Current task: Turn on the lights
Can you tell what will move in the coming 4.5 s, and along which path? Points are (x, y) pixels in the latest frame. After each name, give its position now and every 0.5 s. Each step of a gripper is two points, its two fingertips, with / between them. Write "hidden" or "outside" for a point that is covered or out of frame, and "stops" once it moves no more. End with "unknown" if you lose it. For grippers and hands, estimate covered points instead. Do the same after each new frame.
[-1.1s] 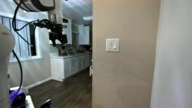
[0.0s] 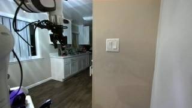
black robot gripper: (63, 50)/(56, 48) (73, 50)/(70, 49) (88, 50)/(87, 49) (97, 47)/(96, 47) (103, 44)/(102, 44) (106, 45)/(105, 45) (108, 45)/(107, 45) (109, 44)/(109, 44) (109, 46)/(108, 46) (107, 52)/(106, 52)

